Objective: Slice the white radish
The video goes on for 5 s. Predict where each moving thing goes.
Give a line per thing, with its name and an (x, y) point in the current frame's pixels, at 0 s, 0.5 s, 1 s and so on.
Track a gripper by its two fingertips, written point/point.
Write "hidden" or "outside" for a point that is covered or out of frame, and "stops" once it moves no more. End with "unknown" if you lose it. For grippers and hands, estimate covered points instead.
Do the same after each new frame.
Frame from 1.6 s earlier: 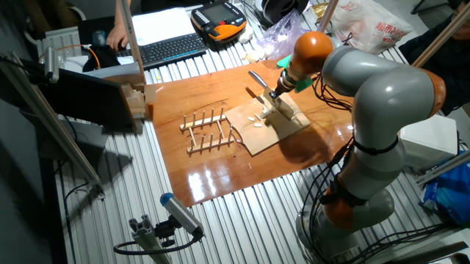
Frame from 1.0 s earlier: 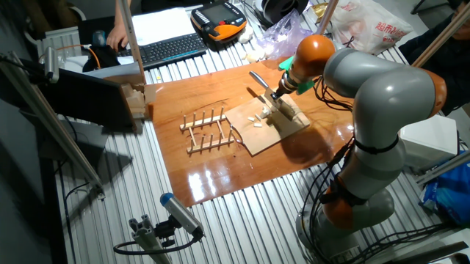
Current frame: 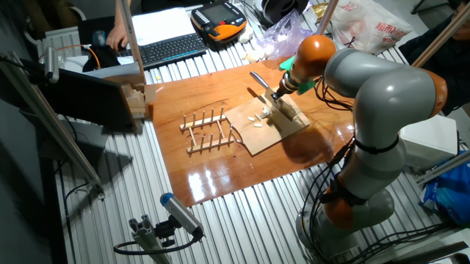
steel cleaver knife: (275, 100) (275, 101) (275, 102) (275, 103) (275, 103) (275, 104) (275, 105) (274, 103) (272, 98) (268, 101) (262, 101)
gripper: (273, 99)/(273, 99) (273, 99)/(274, 99) (273, 100)/(274, 100) (273, 101)/(274, 100) (273, 102)/(273, 102) (273, 103)/(273, 103) (273, 104)/(273, 104) (272, 103)/(273, 103) (270, 96)/(270, 96) (267, 99)/(268, 99) (260, 98)/(261, 98)

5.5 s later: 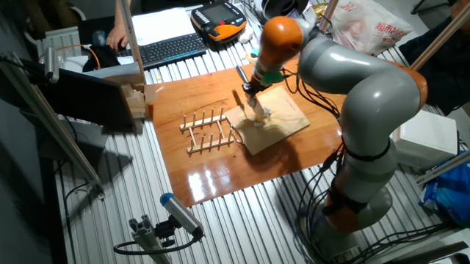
steel cleaver knife: (253, 100) (242, 101) (246, 96) (258, 100) (267, 101) (276, 98) (277, 97) (272, 99) (269, 102) stops
gripper: (251, 96)/(251, 96) (242, 98)/(242, 98) (243, 93)/(244, 93) (255, 99)/(256, 99) (266, 100)/(266, 100) (275, 100)/(275, 100) (275, 96)/(275, 96) (271, 99)/(272, 99) (269, 101)/(269, 101) stops

